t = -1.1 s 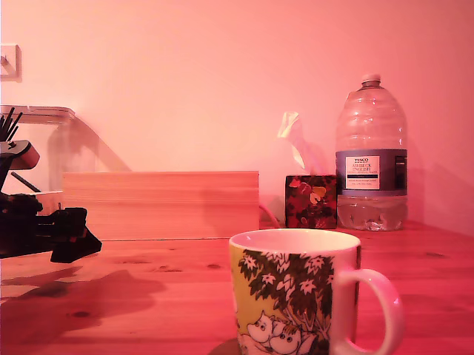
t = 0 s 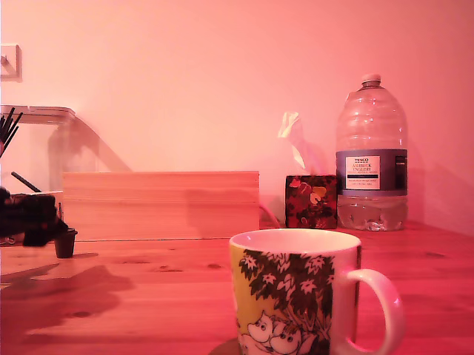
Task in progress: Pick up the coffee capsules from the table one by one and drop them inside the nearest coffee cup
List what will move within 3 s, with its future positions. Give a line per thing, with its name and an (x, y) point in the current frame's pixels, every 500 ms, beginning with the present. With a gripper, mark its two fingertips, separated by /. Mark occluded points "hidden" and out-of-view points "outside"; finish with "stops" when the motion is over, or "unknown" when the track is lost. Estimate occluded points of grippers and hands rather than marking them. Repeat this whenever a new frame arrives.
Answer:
black coffee capsule: (65, 243) (65, 243) (65, 243) (65, 243) hidden hidden (88, 126)
black robot gripper: (67, 229)/(53, 221) (64, 252)/(38, 243) (79, 247)/(48, 239) (87, 245)/(53, 238) (83, 247)/(55, 243) (83, 217)/(62, 214) (96, 142)/(76, 138)

